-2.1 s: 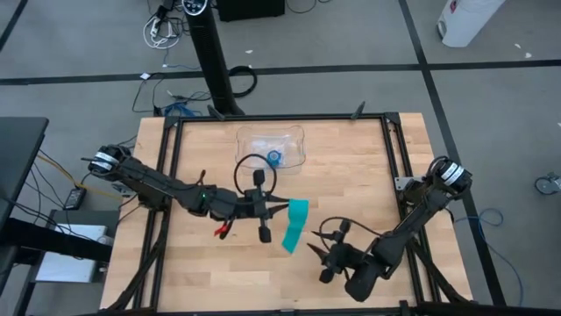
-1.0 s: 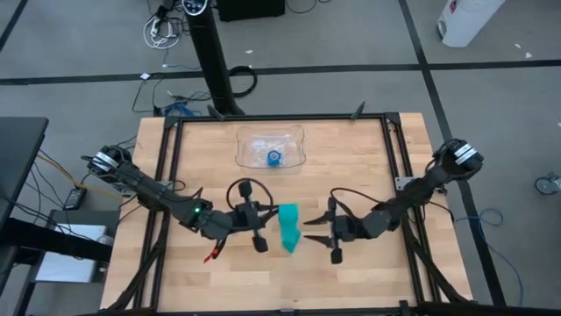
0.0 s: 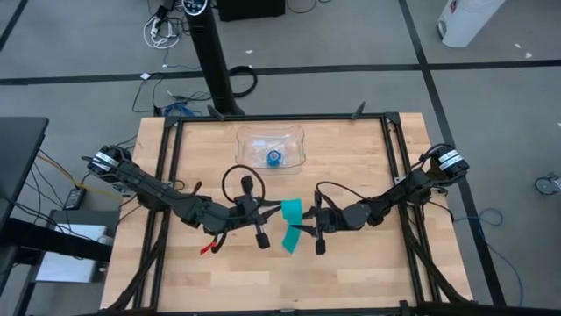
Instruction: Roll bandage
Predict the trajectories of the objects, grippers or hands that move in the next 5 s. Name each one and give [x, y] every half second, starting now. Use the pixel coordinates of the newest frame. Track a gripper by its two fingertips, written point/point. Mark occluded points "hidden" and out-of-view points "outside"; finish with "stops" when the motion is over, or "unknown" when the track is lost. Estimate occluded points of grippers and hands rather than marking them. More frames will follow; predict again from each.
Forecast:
teal bandage: [292, 223] [295, 223] [298, 223] [301, 221] [301, 218] [301, 215] [300, 213] [299, 209] [297, 215] stops
robot's left gripper: [286, 202]/[287, 203] [288, 218]/[288, 220] [290, 227]/[290, 228] [294, 231]/[294, 232] [295, 211]/[295, 212] [293, 201]/[293, 202] [293, 183]/[294, 184] [295, 186]/[296, 187] [295, 198]/[295, 199] stops
robot's right gripper: [290, 226]/[290, 220] [292, 217]/[292, 217] [301, 203]/[301, 203] [303, 192]/[303, 192] [305, 213]/[305, 213] [301, 230]/[301, 222] [301, 253]/[299, 236] [309, 244]/[311, 230] [302, 235]/[303, 222] [297, 232]/[297, 224] [300, 239]/[300, 239]

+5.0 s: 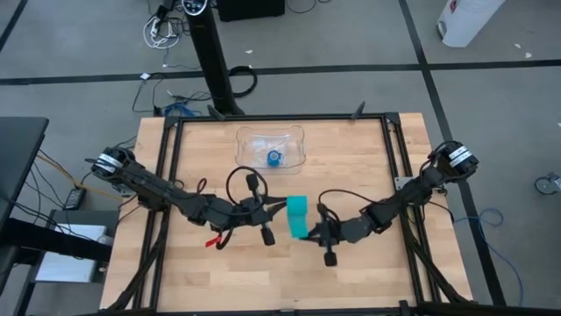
robot's left gripper: [292, 199]/[292, 200] [290, 201]/[290, 202] [288, 233]/[288, 234] [289, 228]/[289, 229] [291, 218]/[292, 219] [297, 206]/[298, 207] [299, 200]/[299, 201] [299, 200]/[300, 201] [300, 204]/[300, 205] [300, 204]/[300, 205] [299, 211]/[299, 212]
robot's right gripper: [300, 239]/[300, 239] [304, 236]/[304, 236] [300, 207]/[300, 207] [306, 196]/[306, 196] [299, 213]/[299, 213] [297, 225]/[297, 219] [298, 240]/[298, 224] [299, 243]/[300, 228] [304, 236]/[306, 224] [300, 227]/[300, 226] [304, 205]/[304, 205]

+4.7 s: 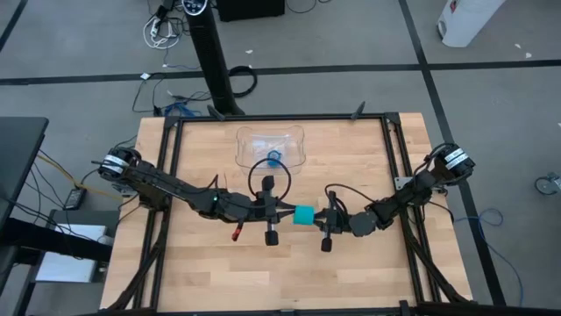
robot's left gripper: [300, 208]/[300, 209] [298, 212]/[298, 213] [298, 211]/[298, 212] [297, 210]/[297, 211] [298, 211]/[298, 212] [298, 211]/[298, 212] [298, 208]/[298, 209] [298, 211]/[298, 213] [298, 213]/[298, 214] [296, 221]/[296, 222] [297, 220]/[297, 221]
robot's right gripper: [302, 218]/[302, 217] [310, 197]/[310, 197] [313, 194]/[313, 194] [299, 221]/[299, 217] [300, 227]/[300, 216] [315, 236]/[316, 224] [306, 256]/[306, 245] [301, 239]/[303, 229] [296, 231]/[297, 228] [307, 205]/[308, 205] [304, 212]/[304, 212]

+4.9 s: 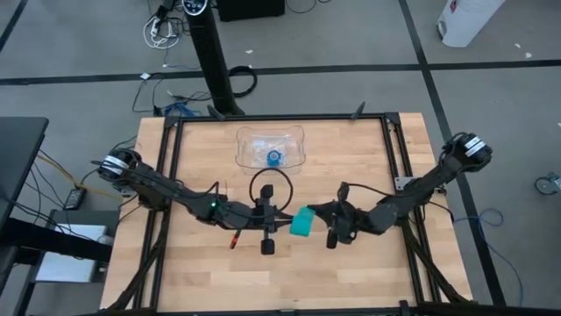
teal bandage: [302, 222] [298, 233] [295, 244] [293, 251] [293, 254] [294, 255] [296, 256] stops
robot's left gripper: [297, 219]/[297, 220] [295, 231]/[295, 232] [291, 239]/[291, 239] [289, 243]/[290, 243] [289, 247]/[289, 247] [288, 254]/[289, 254] [289, 257]/[290, 257] [294, 259]/[295, 259] [296, 253]/[296, 253] [294, 249]/[298, 250] [287, 252]/[292, 255]
robot's right gripper: [308, 208]/[308, 208] [300, 234]/[300, 234] [298, 245]/[298, 245] [297, 248]/[297, 248] [298, 252]/[297, 244] [302, 257]/[300, 250] [306, 259]/[304, 252] [308, 259]/[306, 253] [305, 255]/[305, 251] stops

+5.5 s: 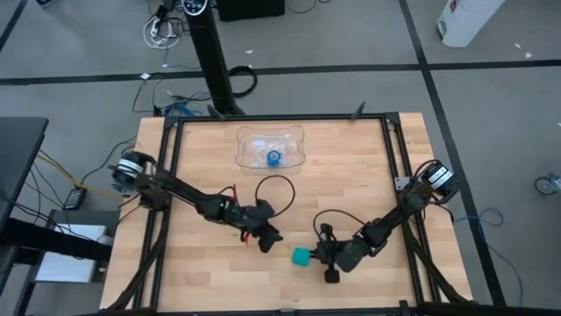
robot's left gripper: [279, 233]/[283, 239] [281, 231]/[281, 242] [280, 230]/[281, 241] [268, 208]/[271, 217] [265, 171]/[270, 178] [257, 146]/[262, 153] [256, 135]/[260, 142] [251, 134]/[254, 141] stops
robot's right gripper: [308, 256]/[308, 256] [301, 250]/[301, 250] [303, 246]/[303, 242] [306, 231]/[307, 224] [294, 188]/[295, 181] [293, 160]/[294, 154] [288, 141]/[289, 136] [280, 138]/[280, 133] [280, 140]/[280, 135] stops

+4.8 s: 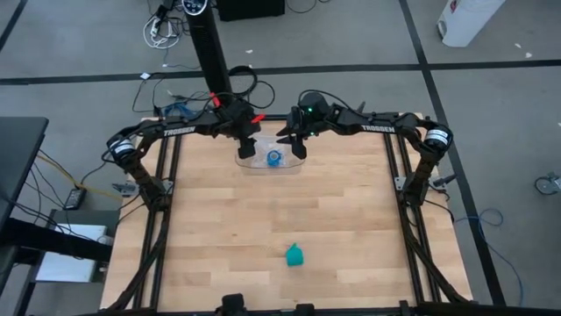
clear bag with blue roll: [271, 152] [271, 152] [272, 152] [266, 142] [272, 144] [279, 152] [282, 158] [283, 164] [280, 162] [276, 170] [279, 177]
robot's left gripper: [254, 132]/[256, 142] [256, 139]/[257, 148] [257, 143]/[257, 143] [256, 124]/[257, 124] [264, 135]/[264, 136] [267, 144]/[267, 144] [271, 145]/[271, 147] [275, 152]/[275, 167] [271, 169]/[273, 183] [270, 180]/[276, 193] [273, 182]/[281, 193]
robot's right gripper: [277, 142]/[277, 137] [277, 142]/[277, 136] [279, 141]/[279, 136] [294, 134]/[294, 128] [299, 151]/[299, 145] [299, 156]/[299, 151] [303, 163]/[303, 163] [303, 183]/[303, 183] [291, 173]/[291, 173] [286, 182]/[286, 182] [280, 190]/[280, 190]

